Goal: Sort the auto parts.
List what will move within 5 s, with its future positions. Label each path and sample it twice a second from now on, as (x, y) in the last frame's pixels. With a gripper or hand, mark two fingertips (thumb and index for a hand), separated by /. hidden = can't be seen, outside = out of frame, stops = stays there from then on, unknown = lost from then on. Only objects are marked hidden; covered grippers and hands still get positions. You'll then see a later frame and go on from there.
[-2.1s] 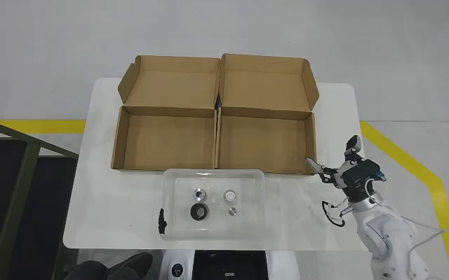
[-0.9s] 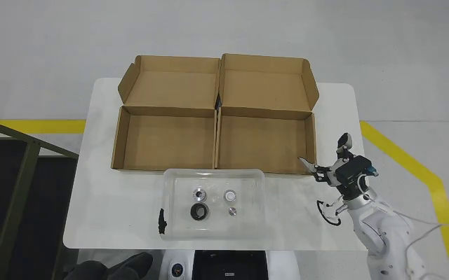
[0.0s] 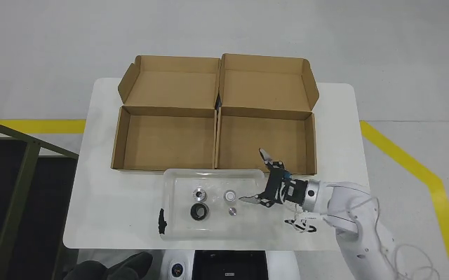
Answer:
white plastic bottle: (230, 196) (230, 196) (230, 196) (230, 196) (229, 196) (224, 193) (217, 188) (226, 172) (235, 157) (240, 144) (239, 134)
robot's right gripper: (240, 202)/(256, 152) (227, 220)/(235, 169) (225, 229)/(228, 179) (223, 223)/(228, 179) (223, 203)/(225, 190) (214, 203)/(215, 189) (208, 197)/(210, 180) (216, 183)/(219, 165) (230, 162)/(235, 146) (232, 149)/(238, 135) (234, 133)/(240, 122)

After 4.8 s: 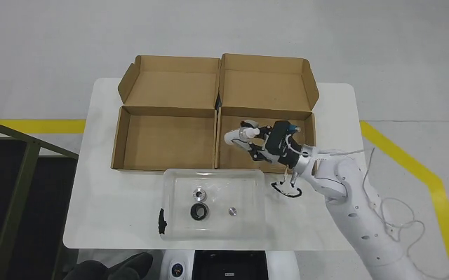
white plastic bottle: (240, 136) (237, 132) (235, 128) (232, 126) stops
robot's right gripper: (233, 139)/(240, 127) (230, 129)/(236, 118) (229, 128)/(235, 118) (225, 130)/(232, 118) (221, 145)/(240, 105) (222, 170)/(236, 120) (225, 209)/(232, 157) (229, 220)/(229, 177) (231, 226)/(229, 188) (233, 223)/(230, 192) (232, 219)/(228, 197)

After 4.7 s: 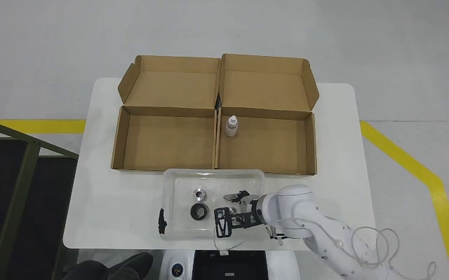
small silver-capped vial: (232, 211) (225, 203) (217, 195) (213, 186) (220, 173) (230, 157) (245, 140) (254, 131) hidden hidden (250, 132)
robot's right gripper: (232, 223)/(229, 195) (231, 216)/(229, 201) (218, 207)/(218, 203) (205, 189)/(206, 183) (211, 179)/(212, 173) (225, 159)/(227, 154) (241, 141)/(242, 137) (249, 133)/(250, 129) (250, 134)/(251, 130) (247, 139)/(250, 129) (244, 140)/(248, 124)

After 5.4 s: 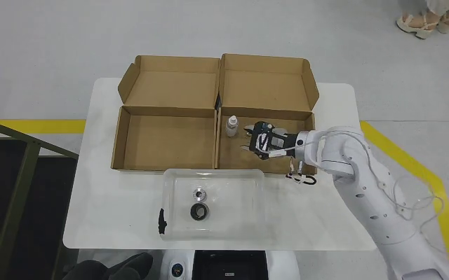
silver metal bushing: (199, 195) (199, 195) (199, 195) hidden hidden hidden hidden hidden (190, 190) (187, 181) (184, 171)
robot's right gripper: (241, 149)/(246, 130) (218, 182)/(220, 159) (205, 200)/(205, 178) (206, 200)/(206, 181) (206, 200)/(205, 182) (201, 203)/(201, 185) (197, 203)/(195, 184) (191, 200)/(190, 187) (183, 200)/(182, 185) (175, 198)/(175, 180) (177, 180)/(179, 162)

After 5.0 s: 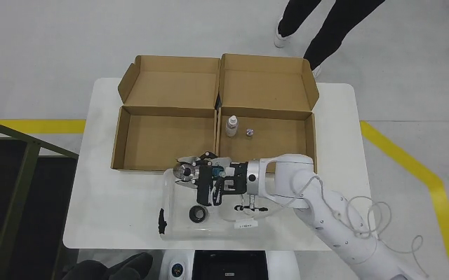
silver metal bushing: (184, 171) (190, 152) (191, 139) (192, 128) (189, 127) hidden hidden (197, 130) (199, 131) hidden (199, 131)
human hand: outside outside outside outside (48, 275)/(79, 263) (54, 270)/(83, 259) (60, 269)/(88, 258) (62, 268)/(88, 258) (53, 272)/(81, 259) outside outside
robot's right gripper: (177, 180)/(179, 162) (182, 160)/(185, 142) (183, 146)/(187, 129) (183, 134)/(188, 120) (183, 132)/(186, 119) (186, 133)/(189, 122) (191, 137)/(193, 126) (194, 137)/(196, 125) (190, 136)/(192, 120) (172, 137)/(174, 119) (170, 170)/(171, 149)

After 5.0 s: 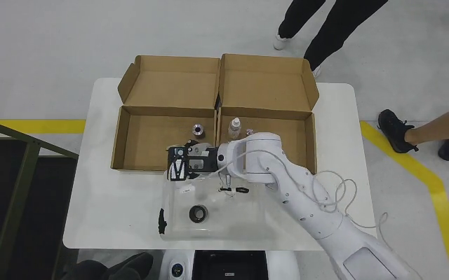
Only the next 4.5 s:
black sealing ring: (198, 213) (198, 213) (198, 213) (198, 213) (197, 213) (196, 213) (192, 209) (188, 200) (186, 189) (186, 175)
robot's right gripper: (170, 170)/(171, 149) (182, 207)/(181, 184) (196, 221)/(194, 197) (203, 226)/(200, 199) (200, 227)/(197, 198) (195, 224)/(191, 201) (189, 221)/(187, 200) (186, 211)/(184, 189) (183, 200)/(183, 176) (182, 188)/(183, 164)

